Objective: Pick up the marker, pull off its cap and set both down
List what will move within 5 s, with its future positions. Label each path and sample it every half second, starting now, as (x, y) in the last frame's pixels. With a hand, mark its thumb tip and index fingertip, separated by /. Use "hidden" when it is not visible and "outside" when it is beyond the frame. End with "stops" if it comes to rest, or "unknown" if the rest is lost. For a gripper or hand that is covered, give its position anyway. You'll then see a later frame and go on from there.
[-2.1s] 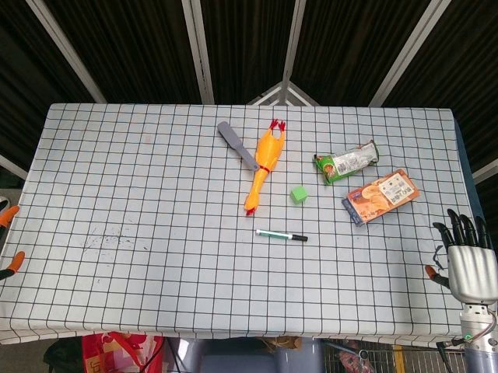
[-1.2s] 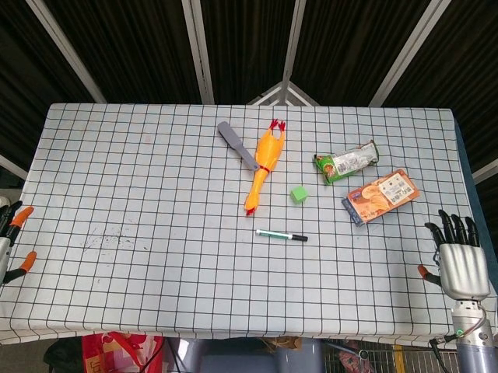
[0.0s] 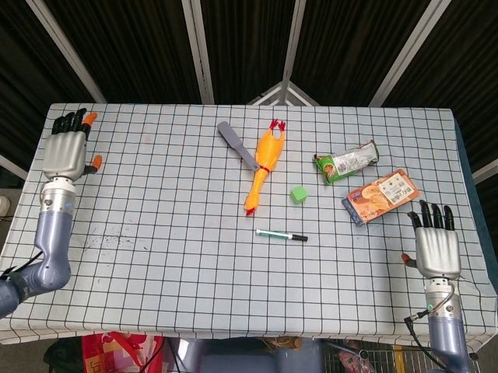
left robot hand: (99, 156)/(95, 113) (161, 147)/(164, 111) (205, 169)/(210, 144) (227, 197)/(232, 179) (248, 220)/(254, 208) (265, 237)/(270, 224) (262, 239)/(266, 226) (269, 239)/(273, 226) stops
right robot hand: (403, 255)/(409, 214) (406, 256)/(413, 214) (406, 260)/(413, 219) (407, 263)/(414, 222) (410, 265)/(416, 225) (416, 269)/(423, 229) (421, 274)/(430, 236) (424, 276)/(432, 238) stops

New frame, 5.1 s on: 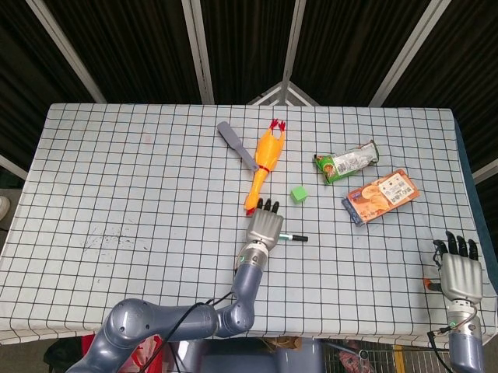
green and white marker: (279, 235) (277, 236) (277, 236) (277, 235) (280, 234) (269, 221) (237, 203) (237, 202) (247, 206) (255, 207) (256, 206)
black marker cap: (300, 239) (299, 239) (298, 240) (299, 241) (303, 241) (292, 227) (260, 206) (261, 206) (271, 210) (279, 211) (279, 210)
left robot hand: (269, 238)/(272, 228) (268, 238)/(270, 231) (268, 237)/(270, 230) (268, 237)/(271, 230) (271, 235)/(274, 229) (259, 223)/(262, 216) (227, 206)/(230, 198) (227, 205)/(230, 197) (237, 207)/(240, 200) (246, 207)/(248, 200) (247, 207)/(249, 200)
right robot hand: (425, 280)/(434, 242) (423, 280)/(431, 242) (423, 280)/(431, 242) (424, 279)/(432, 242) (422, 277)/(431, 240) (414, 271)/(421, 233) (376, 254)/(379, 216) (334, 237)/(336, 207) (293, 221)/(293, 200) (279, 220)/(282, 202) (276, 219)/(278, 204)

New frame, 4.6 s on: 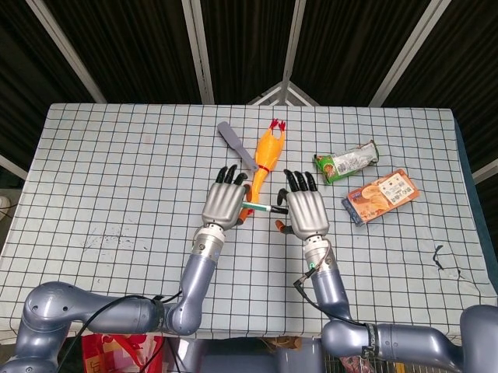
black marker cap: (279, 211) (279, 210) (280, 210) (281, 210) (282, 210) (282, 210) (282, 210) (284, 211) (284, 211) (286, 211) (295, 212)
right robot hand: (277, 221)/(279, 204) (276, 219)/(278, 204) (277, 216)/(280, 203) (282, 214)/(285, 204) (283, 214)/(286, 205) (282, 214)/(284, 205) (282, 213)/(284, 205) (281, 214)/(284, 206) (280, 214)/(283, 206) (282, 213)/(285, 206) (291, 214)/(294, 207)

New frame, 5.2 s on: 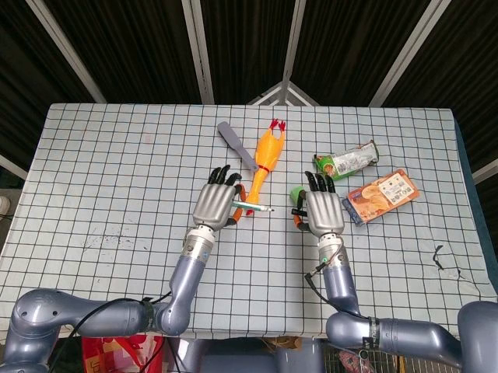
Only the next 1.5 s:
green and white marker: (247, 205) (199, 213) (188, 228) (190, 231)
black marker cap: (300, 213) (312, 227) (306, 229) (305, 223)
left robot hand: (240, 207)/(243, 200) (195, 215)/(197, 207) (183, 232)/(187, 211) (186, 234)/(192, 195)
right robot hand: (296, 215)/(300, 208) (308, 229)/(310, 222) (305, 237)/(307, 215) (307, 240)/(310, 196)

